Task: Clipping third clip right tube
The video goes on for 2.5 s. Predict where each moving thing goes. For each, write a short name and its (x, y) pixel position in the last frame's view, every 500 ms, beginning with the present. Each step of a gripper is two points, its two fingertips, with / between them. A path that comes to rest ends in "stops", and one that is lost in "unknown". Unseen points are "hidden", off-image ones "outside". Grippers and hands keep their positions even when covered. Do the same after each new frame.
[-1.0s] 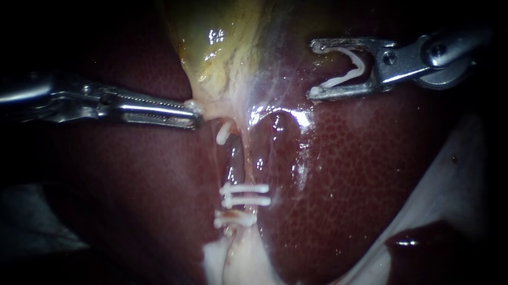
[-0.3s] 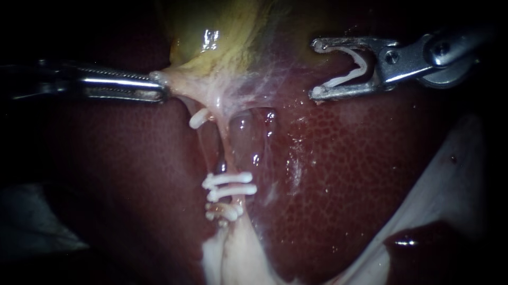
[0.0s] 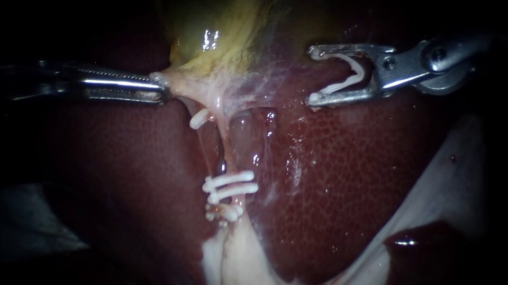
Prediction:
white surgical clip: (341, 75) (299, 125) (263, 148) (240, 148) (226, 152) (225, 152)
right gripper: (310, 51)/(308, 101) (271, 103)/(267, 149) (237, 132)/(235, 169) (212, 132)/(211, 167) (197, 138)/(197, 171) (195, 145)/(196, 166)

